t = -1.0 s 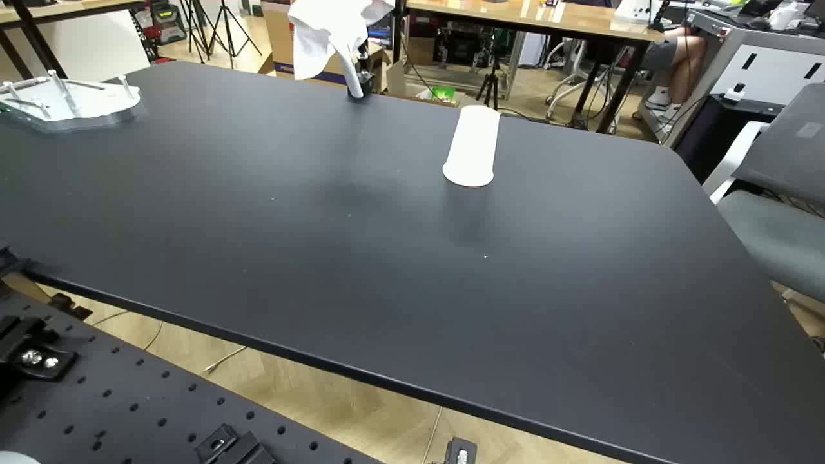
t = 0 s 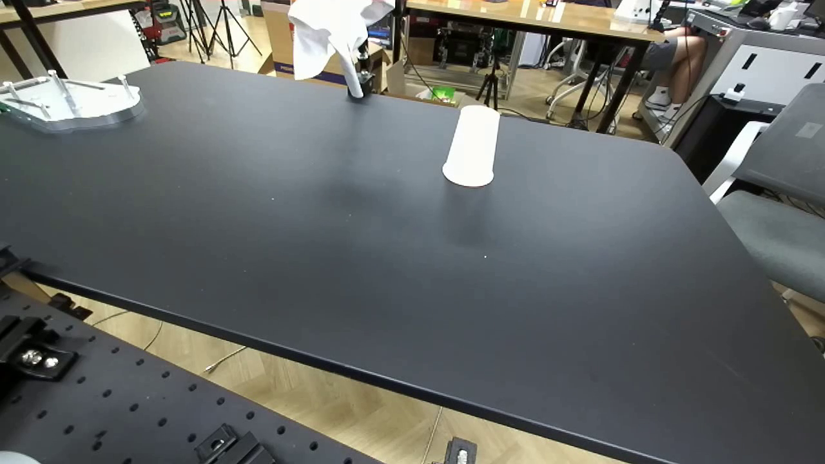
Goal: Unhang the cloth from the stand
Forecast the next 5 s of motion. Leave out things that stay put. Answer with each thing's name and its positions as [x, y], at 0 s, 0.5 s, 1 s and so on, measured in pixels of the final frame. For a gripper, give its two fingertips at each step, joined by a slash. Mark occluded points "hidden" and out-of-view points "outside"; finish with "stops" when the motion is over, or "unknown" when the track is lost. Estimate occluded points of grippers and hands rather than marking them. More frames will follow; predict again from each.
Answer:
white patterned cloth: [333, 31] [333, 31] [333, 31] [333, 31] [333, 31] [331, 29] [314, 16] [301, 30] [289, 49] [303, 82] [280, 110]
black robot gripper: outside outside outside outside outside outside outside outside outside [291, 27]/[299, 23] [269, 61]/[277, 57]

